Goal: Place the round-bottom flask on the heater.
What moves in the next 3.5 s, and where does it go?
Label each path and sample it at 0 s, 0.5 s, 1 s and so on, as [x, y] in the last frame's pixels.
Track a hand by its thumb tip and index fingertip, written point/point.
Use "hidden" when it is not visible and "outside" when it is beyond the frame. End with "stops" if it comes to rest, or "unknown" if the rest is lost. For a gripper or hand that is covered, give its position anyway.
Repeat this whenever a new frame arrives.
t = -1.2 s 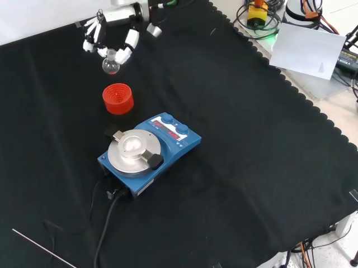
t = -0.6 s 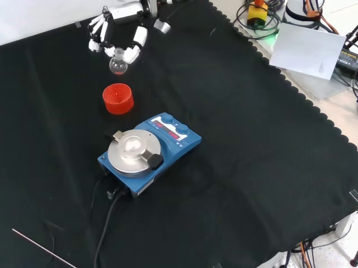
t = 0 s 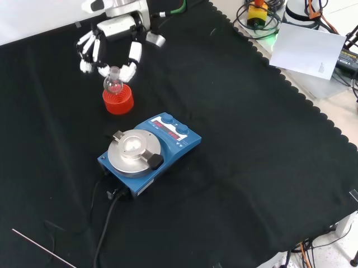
clear round-bottom glass flask: [114, 82] [126, 109] [133, 122] [136, 130] [134, 135] [133, 136] [132, 137] [132, 140]
white robot hand: [122, 78]/[110, 74] [135, 104]/[123, 102] [142, 116]/[130, 116] [144, 124]/[132, 125] [143, 128]/[130, 129] [141, 129]/[128, 130] [140, 129]/[127, 130] [137, 131]/[129, 131]

